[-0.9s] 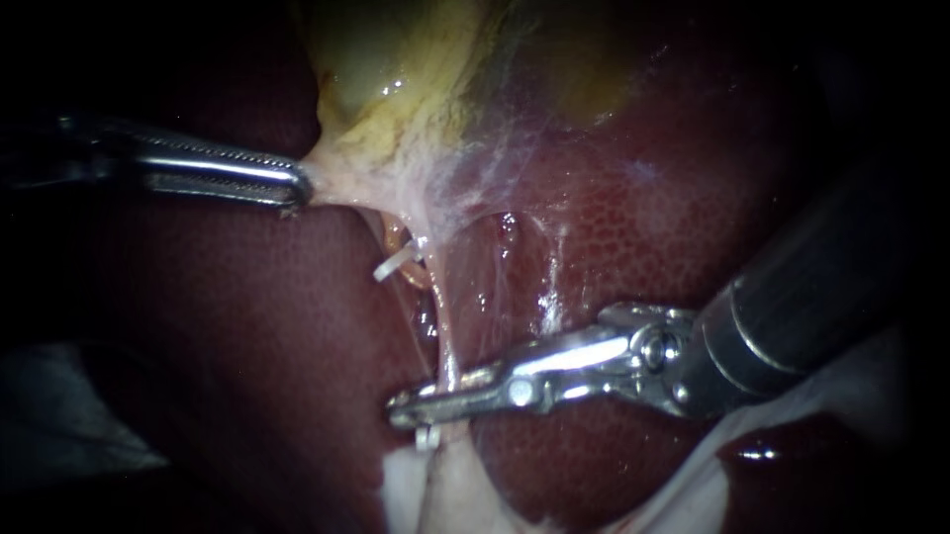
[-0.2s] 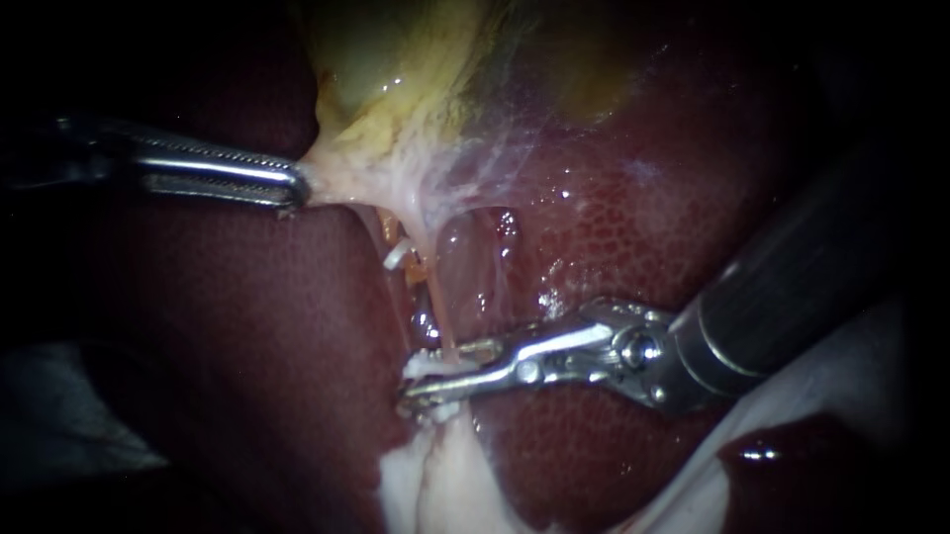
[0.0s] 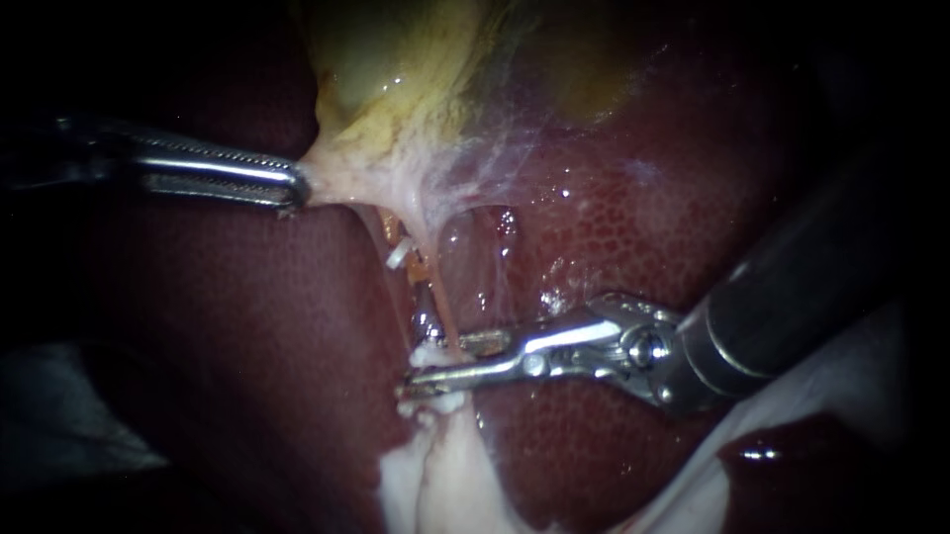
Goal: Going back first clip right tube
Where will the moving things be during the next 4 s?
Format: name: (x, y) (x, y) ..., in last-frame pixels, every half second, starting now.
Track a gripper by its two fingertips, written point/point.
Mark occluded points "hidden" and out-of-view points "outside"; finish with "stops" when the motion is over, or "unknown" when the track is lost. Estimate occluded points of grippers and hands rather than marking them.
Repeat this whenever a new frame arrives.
white surgical clip: (442, 365) (478, 350) (465, 354) (444, 364) (444, 364) (449, 355) (442, 361) (442, 367) (451, 373)
left gripper: (309, 181)/(304, 199) (306, 181)/(301, 198) (304, 180)/(300, 196) (305, 179)/(300, 196) (306, 180)/(301, 197) (305, 181)/(301, 197) (301, 179)/(296, 195) (309, 182)/(304, 198) (335, 191)/(329, 207)
right gripper: (402, 389)/(425, 344) (444, 388)/(469, 329) (432, 397)/(465, 332) (409, 415)/(437, 343) (409, 414)/(422, 339) (430, 381)/(440, 305) (505, 355)/(510, 269) (558, 342)/(560, 250) (579, 349)/(578, 256)

